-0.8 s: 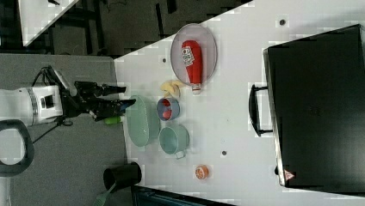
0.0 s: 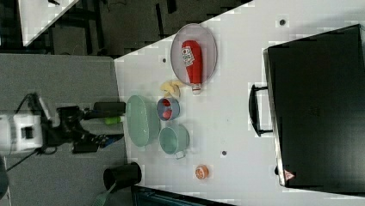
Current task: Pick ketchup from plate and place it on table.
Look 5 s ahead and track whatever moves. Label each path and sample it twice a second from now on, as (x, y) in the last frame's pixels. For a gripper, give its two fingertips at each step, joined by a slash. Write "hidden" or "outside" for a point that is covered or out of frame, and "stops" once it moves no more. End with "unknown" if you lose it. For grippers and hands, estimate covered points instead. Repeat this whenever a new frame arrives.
red ketchup bottle: (193, 64) (193, 64) (193, 64) (193, 64) (192, 63) (192, 62) (190, 62) (181, 63) (154, 65) (164, 81) (191, 104)
black robot gripper: (122, 113)/(124, 135) (145, 100)/(149, 115) (168, 87)/(174, 95) (191, 74)/(199, 75) (193, 69)/(201, 69) (194, 65)/(202, 64) (193, 65)/(200, 64) (184, 67)/(192, 66) (157, 71)/(166, 70) (166, 87)/(175, 88) (190, 107)/(201, 111)

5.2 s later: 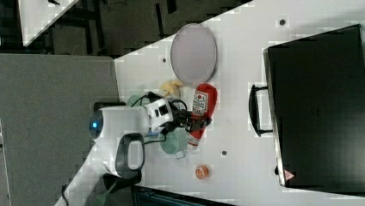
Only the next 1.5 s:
red ketchup bottle: (202, 113) (208, 116) (212, 115) (216, 114)
black robot gripper: (200, 115)/(211, 121) (199, 115)/(211, 123) (195, 111)/(209, 122) (192, 108)/(208, 121)

